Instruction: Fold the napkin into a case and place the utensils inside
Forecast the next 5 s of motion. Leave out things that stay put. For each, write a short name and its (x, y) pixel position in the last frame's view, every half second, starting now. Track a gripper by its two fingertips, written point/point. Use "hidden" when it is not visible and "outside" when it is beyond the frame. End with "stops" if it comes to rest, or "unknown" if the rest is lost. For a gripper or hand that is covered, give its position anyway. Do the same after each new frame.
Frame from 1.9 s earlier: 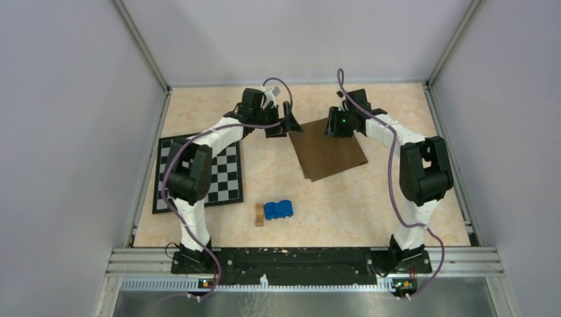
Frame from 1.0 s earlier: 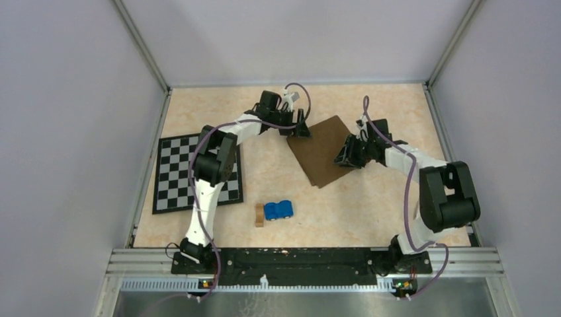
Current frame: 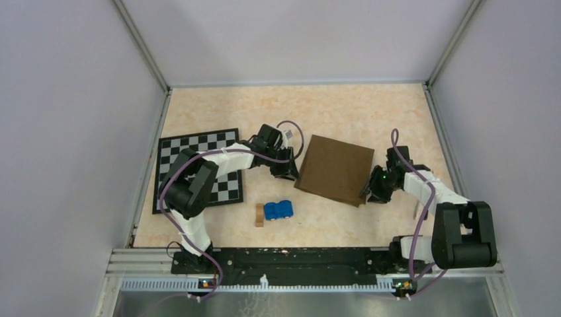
robot's left gripper: (296, 179)/(300, 179) (300, 184)/(304, 183) (299, 185)/(304, 184) (300, 186)/(300, 186) (298, 185)/(301, 185) (299, 188)/(302, 187) (302, 187)/(302, 187) (300, 181)/(300, 181) (298, 180)/(298, 180) (289, 181)/(289, 181) (281, 175)/(291, 175)
robot's right gripper: (361, 195)/(368, 200) (362, 195)/(369, 200) (360, 198)/(367, 202) (363, 201)/(364, 201) (363, 201)/(363, 201) (363, 201)/(363, 201) (363, 201)/(364, 201) (363, 200)/(363, 200) (359, 198)/(360, 199) (350, 195)/(356, 199) (351, 194)/(358, 198)

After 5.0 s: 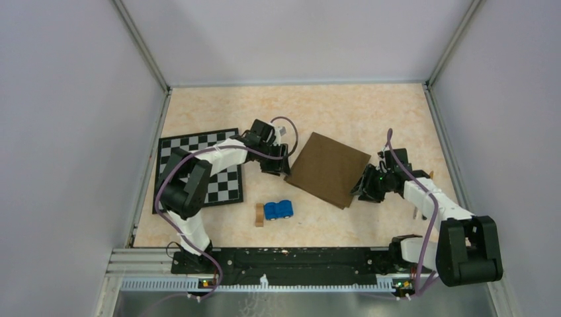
robot's left gripper: (281, 175)/(291, 175) (287, 178)/(292, 179) (297, 193)/(297, 193) (299, 198)/(299, 198) (298, 197)/(298, 197) (291, 182)/(302, 182) (295, 188)/(295, 188) (288, 180)/(297, 181) (306, 169)/(314, 167) (299, 168)/(308, 167) (288, 178)/(299, 177)
robot's right gripper: (351, 194)/(358, 198) (351, 194)/(358, 197) (347, 181)/(356, 186) (302, 160)/(304, 161) (291, 145)/(293, 147) (305, 132)/(312, 136) (328, 171)/(337, 175) (346, 143)/(355, 148) (352, 144)/(358, 151) (339, 138)/(345, 144) (349, 150)/(359, 156)

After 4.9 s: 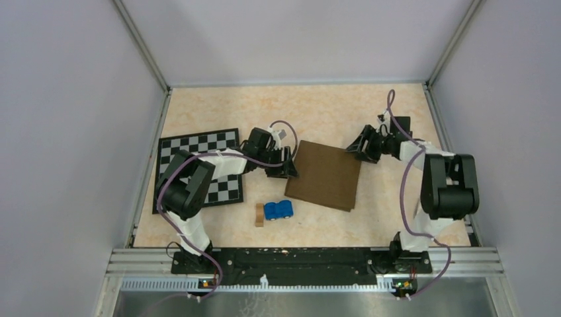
robot's left gripper: (288, 177)/(299, 176) (298, 187)/(302, 186) (297, 189)/(305, 188) (296, 198)/(301, 197) (294, 199)/(300, 199) (294, 200)/(300, 199) (294, 200)/(300, 199) (294, 200)/(301, 199) (294, 200)/(301, 200) stops
robot's right gripper: (346, 151)/(355, 157) (358, 195)/(364, 199) (365, 199)/(373, 205) (364, 199)/(370, 203) (363, 199)/(368, 203) (361, 200)/(366, 205) (363, 199)/(365, 201) (363, 200)/(364, 201) (355, 189)/(355, 189) (322, 175)/(322, 175) (304, 152)/(304, 152)

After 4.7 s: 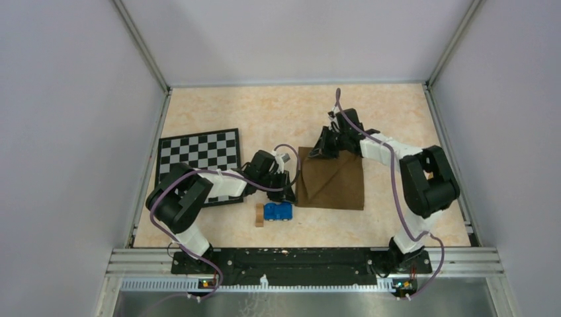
robot's left gripper: (295, 202)/(297, 202) (295, 203)/(297, 202) (296, 203)/(297, 203) (296, 203)/(298, 203) (289, 202)/(293, 202) (304, 198)/(304, 198) (303, 203)/(303, 203) (304, 203)/(304, 203) (302, 204)/(303, 204) (318, 160)/(318, 160) (310, 154)/(310, 154)
robot's right gripper: (309, 156)/(309, 156) (304, 150)/(304, 150) (307, 149)/(307, 149) (307, 151)/(307, 151) (305, 150)/(307, 151) (305, 150)/(306, 151) (305, 134)/(317, 138) (312, 165)/(320, 169) (332, 139)/(340, 143) (339, 141)/(342, 143) (338, 148)/(341, 150)

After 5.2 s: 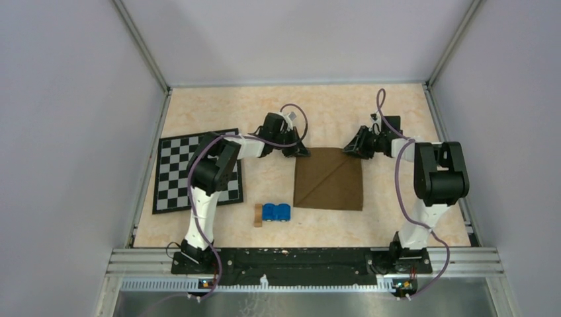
robot's left gripper: (309, 155)/(309, 155) (308, 155)/(308, 155) (308, 155)/(308, 155) (308, 158)/(308, 158) (308, 152)/(308, 152) (306, 148)/(306, 148) (300, 148)/(305, 146) (299, 182)/(299, 182) (299, 184)/(299, 184) (302, 184)/(302, 184) (294, 171)/(304, 169)
robot's right gripper: (343, 150)/(348, 153) (345, 139)/(351, 142) (348, 143)/(352, 147) (347, 132)/(353, 137) (327, 148)/(332, 152) (334, 148)/(339, 152) (334, 139)/(341, 143) (306, 164)/(311, 168) (321, 151)/(324, 157) (344, 133)/(350, 139) (336, 184)/(341, 185)

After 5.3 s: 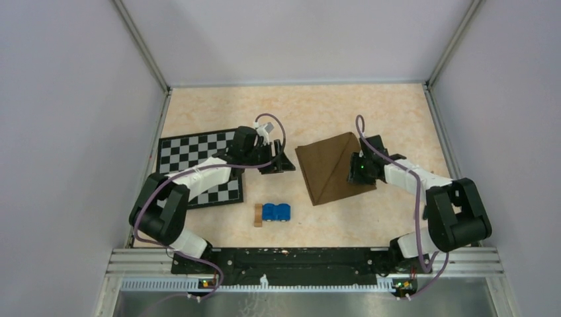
brown cloth napkin: (336, 168) (336, 168) (336, 168) (335, 168) (334, 166) (332, 164) (289, 145) (272, 135) (298, 143) (306, 145) (308, 146)
robot's left gripper: (283, 170)/(294, 168) (263, 167)/(274, 162) (260, 172)/(270, 167) (265, 172)/(274, 166) (294, 173)/(304, 159) (304, 155)/(306, 151) (268, 130)/(268, 130) (285, 93)/(285, 93) (327, 123)/(327, 123) (331, 121)/(345, 123) (295, 135)/(312, 138)
robot's right gripper: (348, 181)/(357, 182) (301, 188)/(310, 183) (307, 197)/(315, 192) (313, 194)/(313, 193) (315, 189)/(315, 189) (313, 184)/(313, 184) (272, 164)/(272, 164) (278, 141)/(278, 141) (315, 161)/(315, 161) (337, 166)/(347, 170) (320, 163)/(329, 167)

